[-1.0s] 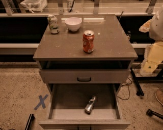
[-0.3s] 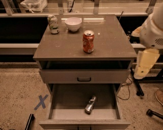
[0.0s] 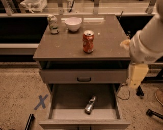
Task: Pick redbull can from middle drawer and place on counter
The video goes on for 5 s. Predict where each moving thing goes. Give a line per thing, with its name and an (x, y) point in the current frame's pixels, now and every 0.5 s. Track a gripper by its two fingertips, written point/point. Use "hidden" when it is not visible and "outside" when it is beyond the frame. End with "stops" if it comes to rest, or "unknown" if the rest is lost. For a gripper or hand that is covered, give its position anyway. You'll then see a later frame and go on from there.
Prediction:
robot gripper with yellow fingers: (120, 45)/(132, 88) (115, 53)/(130, 95) (111, 55)/(127, 94) (103, 65)/(122, 99) (96, 74)/(116, 104) (90, 78)/(112, 103) (84, 87)/(109, 105) (82, 95)/(107, 109) (82, 102)/(105, 114) (83, 105)/(97, 113) (84, 104)/(93, 110)

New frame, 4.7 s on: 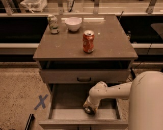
silver and blue Red Bull can: (90, 104) (90, 101) (90, 97) (97, 95) (109, 87) (117, 77) (115, 64) (113, 51) (111, 45) (104, 42) (98, 42)
red Coca-Cola can: (88, 42) (88, 42) (88, 42) (88, 42) (88, 42) (88, 42) (88, 42) (88, 42) (88, 42) (87, 41) (82, 41)
robot gripper with yellow fingers: (84, 106)/(94, 113) (84, 103)/(93, 109) (84, 99)/(91, 106) (90, 96)/(98, 104) (103, 89)/(110, 96) (111, 80)/(118, 86) (108, 68)/(116, 74) (106, 56)/(116, 62) (103, 48)/(114, 54) (95, 44)/(107, 49) (88, 42)/(102, 48)

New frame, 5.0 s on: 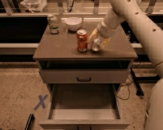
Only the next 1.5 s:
silver and blue Red Bull can: (98, 42) (91, 43) stops
red Coca-Cola can: (82, 41) (77, 40) stops
robot gripper with yellow fingers: (88, 42)/(102, 48) (83, 37)/(109, 49) (83, 31)/(114, 47) (85, 28)/(116, 45)

